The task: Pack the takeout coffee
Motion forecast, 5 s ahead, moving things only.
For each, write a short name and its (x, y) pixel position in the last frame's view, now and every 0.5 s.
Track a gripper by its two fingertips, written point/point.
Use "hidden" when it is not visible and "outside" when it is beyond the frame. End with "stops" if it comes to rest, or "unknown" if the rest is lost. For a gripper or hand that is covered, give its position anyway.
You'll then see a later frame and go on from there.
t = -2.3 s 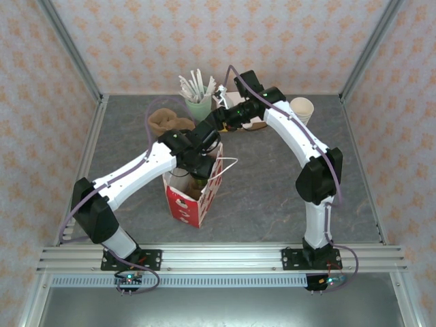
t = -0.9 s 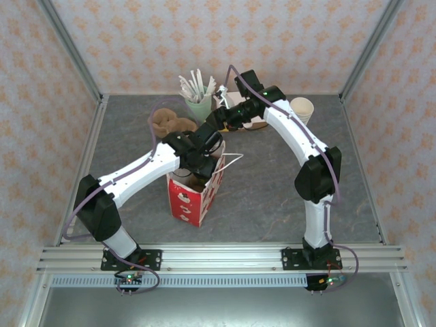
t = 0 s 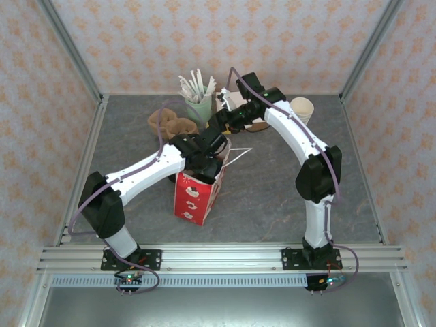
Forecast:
red and white paper bag: (202, 179) (200, 180) (198, 181) (196, 183) stops
green coffee cup with black lid: (208, 175) (205, 177) (202, 179) (199, 181) (197, 185) stops
robot's left gripper: (200, 166)/(215, 171) (198, 166)/(214, 172) (193, 167)/(212, 173) (192, 168)/(211, 174) (191, 169)/(210, 175) (188, 171)/(207, 176) (191, 176)/(209, 179) (197, 173)/(214, 176) (196, 173)/(214, 175) (192, 177)/(210, 180) (188, 181)/(209, 188)
robot's right gripper: (208, 132)/(215, 132) (213, 126)/(221, 127) (214, 127)/(222, 128) (214, 127)/(222, 128) (214, 126)/(222, 126) (210, 128)/(217, 129) (210, 127)/(217, 128) (210, 132)/(217, 132) (209, 138)/(216, 137) (206, 142)/(211, 141) (207, 143)/(208, 143)

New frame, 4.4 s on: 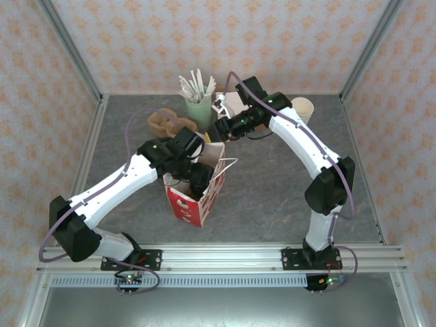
red and white paper bag: (195, 183) (195, 184) (195, 183) (196, 181) (196, 179) (196, 178) (197, 177) (197, 176) (200, 173) stops
green coffee cup with black lid: (200, 185) (199, 186) (200, 186) (200, 186) (201, 185) (202, 183) (203, 181) (204, 180) (208, 176) (207, 173) (204, 174)
brown pulp cup carrier: (196, 189) (196, 190) (196, 189) (197, 188) (198, 187) (198, 185) (198, 185) hidden hidden (202, 178) hidden
robot's left gripper: (192, 176)/(209, 179) (188, 180)/(209, 186) (188, 183)/(210, 191) (193, 183)/(211, 190) (195, 181)/(210, 188) (194, 173)/(209, 178) (193, 171)/(208, 176) (189, 179)/(212, 187) (196, 178)/(217, 185) (201, 179)/(211, 183) (200, 167)/(209, 170)
robot's right gripper: (206, 142)/(212, 141) (207, 143)/(208, 143) (207, 143)/(208, 143) (208, 143)/(208, 143) (208, 143)/(209, 143) (209, 140)/(209, 140) (209, 140)/(209, 140) (209, 139)/(209, 139) (214, 137)/(214, 137) (214, 137)/(215, 137) (214, 133)/(214, 133)

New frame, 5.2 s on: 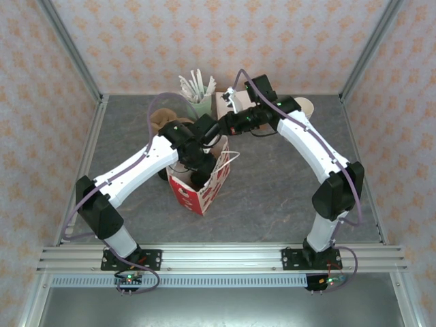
green coffee cup with black lid: (203, 174) (203, 172) (204, 169) (205, 168) (206, 168) (206, 166) (208, 160) (207, 155) (202, 146) (200, 135) (215, 124)
robot's left gripper: (199, 167)/(208, 169) (194, 163)/(216, 170) (194, 162)/(218, 171) (198, 169)/(220, 177) (206, 172)/(213, 175) (203, 171)/(209, 173) (199, 165)/(207, 168) (196, 158)/(204, 161) (190, 151)/(198, 154) (186, 137)/(194, 139) (199, 117)/(207, 118)
robot's right gripper: (214, 132)/(214, 132) (216, 132)/(217, 132) (217, 135)/(218, 135) (219, 140)/(219, 140) (219, 140)/(219, 140) (216, 138)/(216, 138) (216, 138)/(216, 138) (216, 137)/(217, 137) (214, 112)/(221, 114) (214, 91)/(222, 98) (218, 82)/(230, 96)

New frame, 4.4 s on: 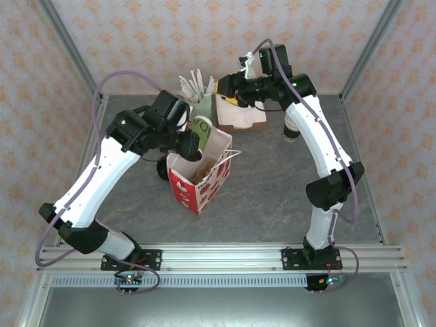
green coffee cup with black lid: (198, 138) (212, 126) (226, 115) (240, 107) (244, 104) (240, 99) (238, 96) (237, 93) (238, 90) (240, 90) (242, 91)
robot's left gripper: (186, 143)/(194, 144) (192, 122)/(201, 122) (214, 115)/(222, 115) (229, 109)/(237, 109) (225, 109)/(243, 111) (212, 102)/(240, 106) (215, 104)/(244, 109) (210, 102)/(238, 105) (215, 98)/(242, 100) (219, 98)/(244, 100) (223, 97)/(248, 99)
robot's right gripper: (214, 92)/(222, 98) (217, 86)/(228, 99) (224, 80)/(238, 98) (227, 89)/(243, 108) (230, 96)/(239, 106) (235, 90)/(241, 102) (233, 82)/(235, 97) (234, 83)/(234, 98) (237, 79)/(236, 95) (239, 81)/(238, 96) (241, 79)/(240, 94)

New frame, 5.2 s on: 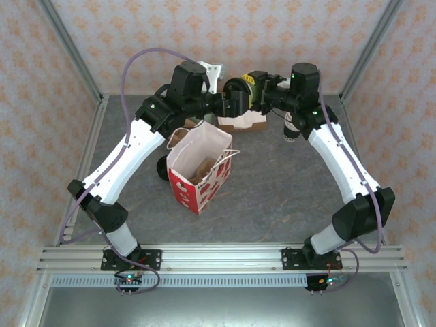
green coffee cup with black lid: (243, 91) (244, 93) (245, 96) (244, 96) (244, 95) (246, 96) (248, 97) (213, 113) (187, 130) (197, 144) (204, 148)
robot's left gripper: (224, 98)/(248, 100) (224, 97)/(249, 99) (215, 100)/(237, 101) (225, 101)/(245, 99) (227, 100)/(246, 98) (228, 101)/(248, 100) (230, 102)/(245, 101) (191, 104)/(208, 103) (167, 138)/(184, 139) (185, 146)/(202, 148) (193, 148)/(210, 150)
robot's right gripper: (242, 80)/(241, 95) (244, 80)/(243, 95) (243, 85)/(242, 100) (242, 85)/(242, 99) (243, 85)/(242, 100) (244, 85)/(243, 100) (244, 81)/(244, 103) (250, 78)/(253, 102) (224, 119)/(239, 133) (220, 133)/(236, 140) (217, 138)/(227, 140)

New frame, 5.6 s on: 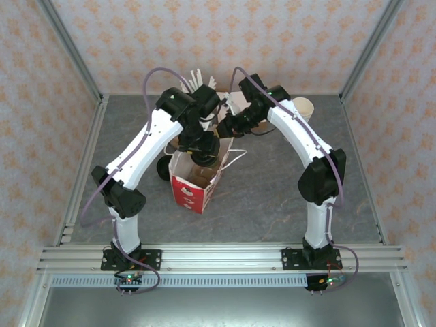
green coffee cup with black lid: (206, 156) (202, 168) (202, 168) (204, 165) (205, 166) (204, 168) stops
brown pulp cup carrier: (202, 174) (200, 180) (200, 183) (200, 182) (200, 181) hidden hidden (203, 183) stops
robot's left gripper: (195, 152)/(212, 155) (192, 162)/(209, 165) (192, 164)/(209, 167) (196, 162)/(212, 165) (198, 163)/(213, 165) (197, 165)/(212, 169) (196, 165)/(211, 170) (198, 167)/(212, 173) stops
robot's right gripper: (216, 138)/(219, 138) (217, 145)/(219, 145) (214, 146)/(222, 146) (216, 143)/(224, 144) (218, 139)/(224, 140) (218, 133)/(223, 134) (217, 130)/(220, 131) (215, 131)/(219, 132) (214, 132)/(218, 132) (214, 132)/(219, 132) (217, 131)/(222, 132)

